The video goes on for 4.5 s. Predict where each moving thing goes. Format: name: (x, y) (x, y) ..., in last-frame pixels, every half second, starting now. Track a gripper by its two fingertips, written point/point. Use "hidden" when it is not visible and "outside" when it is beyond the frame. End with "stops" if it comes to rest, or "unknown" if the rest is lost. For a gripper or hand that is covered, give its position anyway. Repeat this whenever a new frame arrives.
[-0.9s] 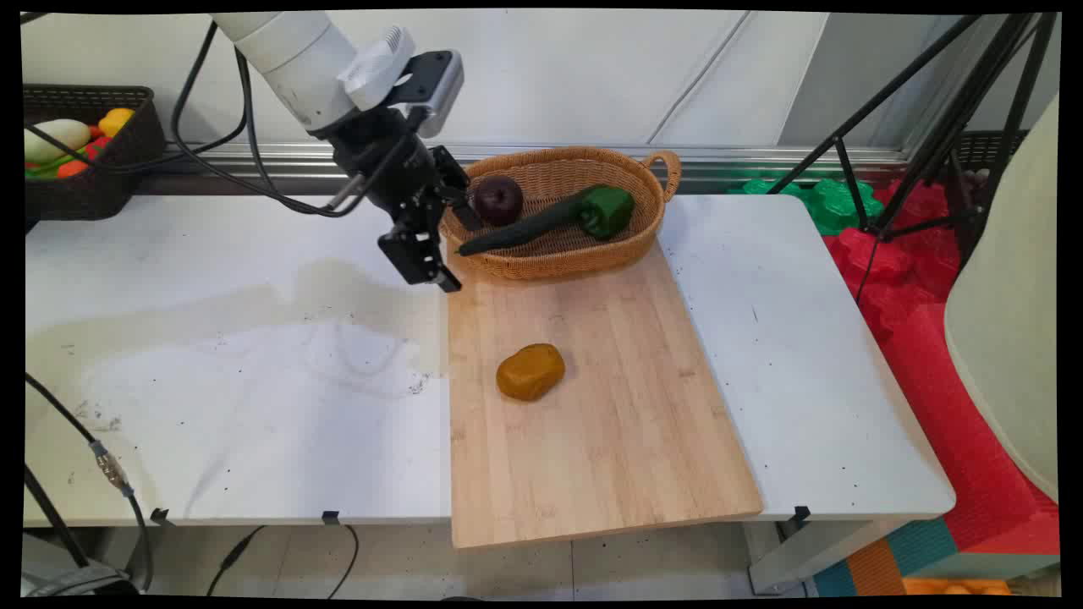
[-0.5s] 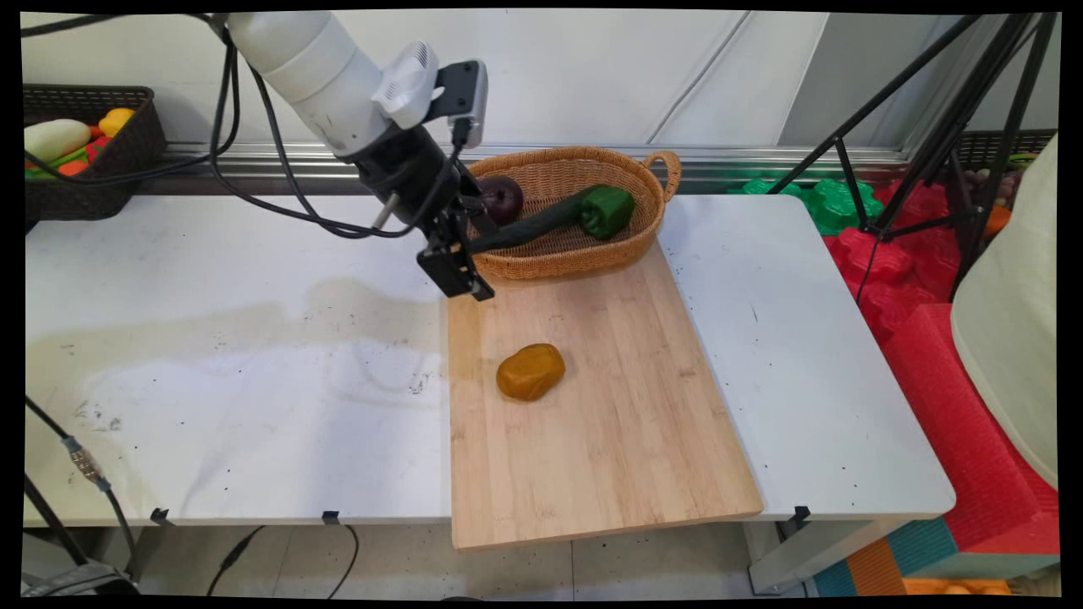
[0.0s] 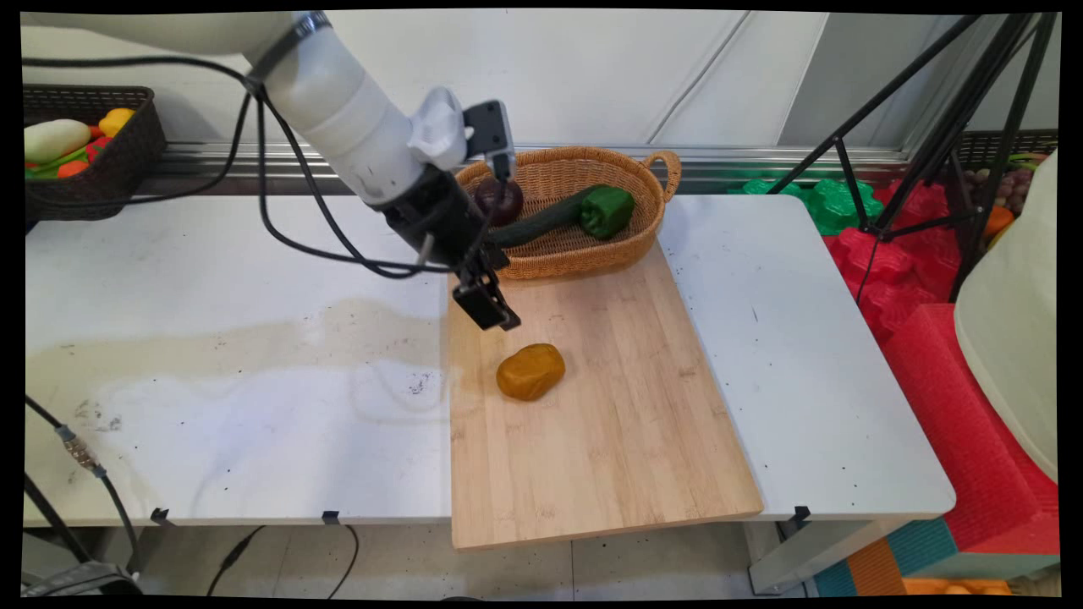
yellow-brown potato: (530, 372) (530, 372) (530, 372) (537, 339) (549, 284) (561, 229) (561, 140) (555, 99) (546, 130) (543, 159)
black robot gripper: (511, 325)/(504, 264) (529, 361)/(514, 302) (538, 385)/(522, 329) (549, 359)/(531, 310) (563, 301)/(543, 259) (576, 243)/(554, 208) (579, 152)/(557, 124) (573, 108)/(552, 86) (563, 138)/(543, 116) (558, 164)/(540, 144)

